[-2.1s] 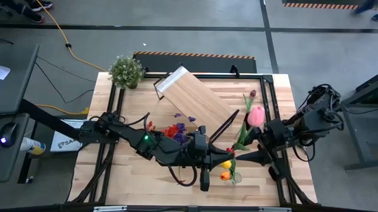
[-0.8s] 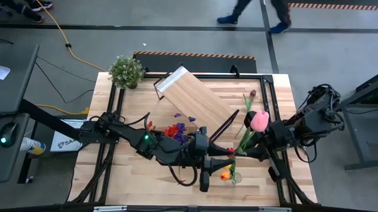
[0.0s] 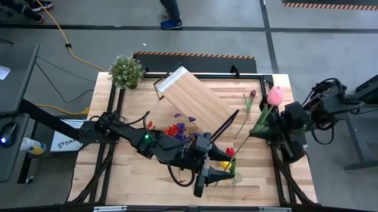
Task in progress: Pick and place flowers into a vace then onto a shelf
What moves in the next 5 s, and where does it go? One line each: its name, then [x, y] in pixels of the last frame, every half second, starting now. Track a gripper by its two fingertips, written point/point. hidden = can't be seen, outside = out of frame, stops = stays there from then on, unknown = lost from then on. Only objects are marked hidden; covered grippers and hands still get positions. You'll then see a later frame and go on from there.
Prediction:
pink tulip: [260, 120] [273, 115] [274, 126] [266, 143] [263, 160] [259, 168] [258, 169] [255, 170] [252, 170] [249, 170] [246, 170]
robot's left gripper: [234, 161]/[233, 178] [234, 168]/[231, 185] [233, 169]/[231, 186] [231, 170]/[230, 186] [225, 182]/[223, 199] [213, 200]/outside [203, 202]/outside [185, 202]/outside [183, 195]/outside [182, 192]/outside [181, 191]/[183, 211]
robot's right gripper: [249, 133]/[249, 133] [263, 129]/[263, 129] [271, 143]/[271, 143] [265, 156]/[265, 156] [259, 166]/[259, 166] [257, 170]/[257, 170] [250, 174]/[250, 174] [252, 170]/[252, 170] [250, 171]/[250, 171] [247, 171]/[247, 171] [246, 171]/[246, 171]

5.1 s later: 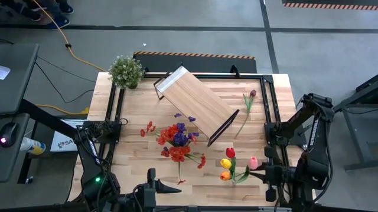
pink tulip: [246, 170] [244, 168] [241, 167] [239, 165] [236, 163] stops
robot's left gripper: [181, 191]/[183, 211] [181, 191]/[183, 211] [181, 192]/[183, 211] [181, 193]/outside [181, 198]/outside [180, 201]/outside [175, 205]/outside [170, 196]/outside [170, 194]/[170, 211] stops
robot's right gripper: [246, 172]/[246, 171] [247, 174]/[247, 170] [253, 169]/[253, 162] [256, 154]/[258, 148] [255, 138]/[257, 133] [256, 113]/[259, 110] [263, 95]/[268, 94] [262, 95]/[267, 94] [257, 93]/[262, 91] [254, 97]/[259, 96] [252, 110]/[256, 109]

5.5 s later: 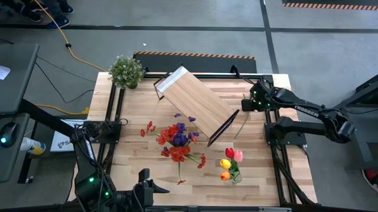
dark purple tulip: [247, 109] [247, 109] [248, 109] [248, 109] [249, 109] [249, 109] [249, 109] [249, 109] [250, 107] [254, 104] [258, 101]
robot's right gripper: [248, 107]/[252, 107] [247, 108]/[251, 109] [243, 109]/[247, 109] [242, 111]/[246, 111] [246, 106]/[250, 105] [246, 108]/[251, 107] [246, 110]/[251, 109] [247, 109]/[248, 109] [248, 109]/[248, 109] [252, 103]/[252, 103] [256, 97]/[256, 97]

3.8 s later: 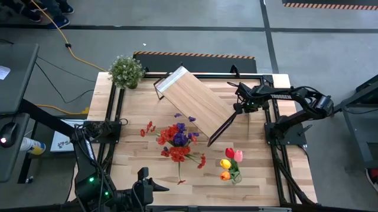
dark purple tulip: [249, 108] [252, 105] [256, 102] [261, 95] [268, 85] [282, 76] [301, 83] [320, 101] [339, 118] [318, 133] [297, 148]
robot's right gripper: [247, 109]/[248, 109] [249, 105]/[250, 105] [254, 100]/[254, 100] [258, 95]/[258, 95] [259, 87]/[259, 87] [268, 78]/[268, 78] [302, 80]/[302, 80] [333, 92]/[333, 92] [320, 123]/[320, 123] [295, 144]/[295, 144] [279, 147]/[279, 147]

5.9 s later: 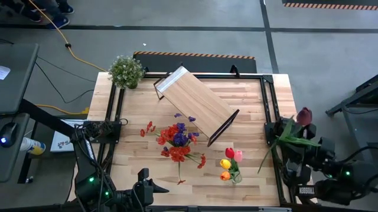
dark purple tulip: [291, 135] [295, 129] [300, 118] [306, 104] [307, 100] [307, 98] [308, 99] [314, 113] [317, 125] [320, 121] [312, 101]
robot's left gripper: [169, 192]/[170, 210] [169, 191]/[171, 209] [169, 191]/[171, 209] [170, 190]/[171, 208] [170, 188]/[172, 206] [170, 188]/[172, 206] [171, 188]/[173, 206] [176, 182]/[179, 199] [179, 180]/[182, 196] stops
robot's right gripper: [276, 136]/[276, 136] [279, 132]/[279, 132] [285, 121]/[285, 121] [288, 108]/[288, 108] [290, 104]/[290, 104] [291, 104]/[291, 104] [290, 104]/[290, 104] [296, 118]/[296, 118] [297, 129]/[297, 129] [297, 125]/[297, 125] [294, 110]/[294, 110]

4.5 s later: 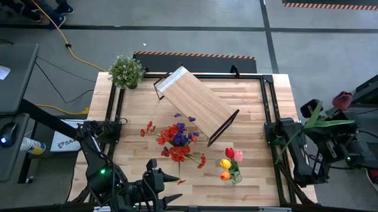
dark purple tulip: [320, 121] [312, 101] [306, 91] [313, 99] [313, 111] [304, 119] [299, 126] [293, 134] [277, 146] [263, 157] [260, 159]
robot's left gripper: [179, 180]/[182, 196] [179, 179]/[182, 196] [179, 179]/[182, 196] [179, 170]/[184, 186] [181, 172]/[186, 188] [181, 172]/[186, 188] [181, 172]/[186, 188] [181, 174]/[186, 190] [181, 177]/[186, 193] [181, 179]/[185, 196] [181, 180]/[185, 197]
robot's right gripper: [297, 125]/[297, 125] [294, 110]/[294, 110] [292, 101]/[292, 101] [302, 119]/[302, 119] [304, 127]/[304, 127] [295, 130]/[295, 130] [286, 141]/[286, 141] [282, 148]/[282, 148] [266, 158]/[266, 158] [252, 164]/[252, 164] [248, 165]/[248, 165]

